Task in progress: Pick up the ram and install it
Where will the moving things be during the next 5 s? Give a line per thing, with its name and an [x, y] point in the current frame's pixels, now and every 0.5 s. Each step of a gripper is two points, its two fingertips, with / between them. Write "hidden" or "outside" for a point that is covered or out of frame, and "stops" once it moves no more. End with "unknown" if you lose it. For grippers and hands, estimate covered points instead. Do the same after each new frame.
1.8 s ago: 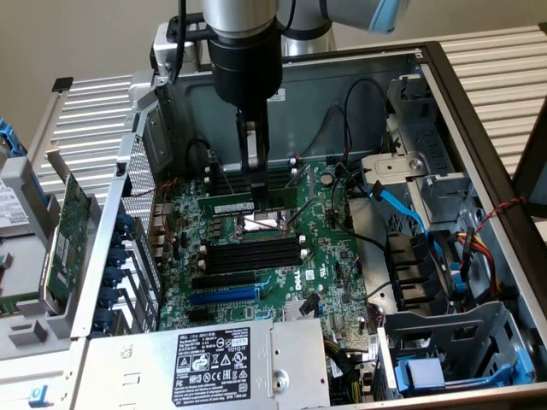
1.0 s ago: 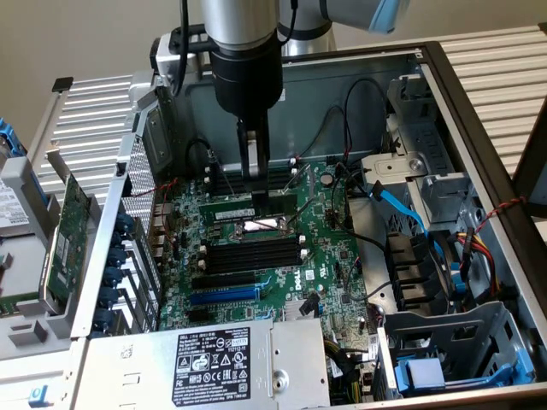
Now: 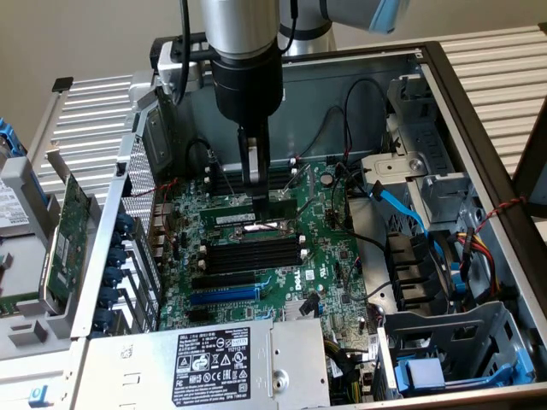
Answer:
green RAM stick: [250, 214] [250, 218] [250, 222] [251, 225] [251, 227] [251, 229] [251, 231] [251, 233] [251, 234] stops
black robot gripper: [262, 212]/[261, 208] [262, 216]/[261, 211] [262, 219]/[262, 215] [262, 223]/[262, 218] [262, 225]/[262, 220] [262, 226]/[262, 222] [263, 229]/[262, 225] [263, 230]/[262, 226] [263, 231]/[262, 227] stops

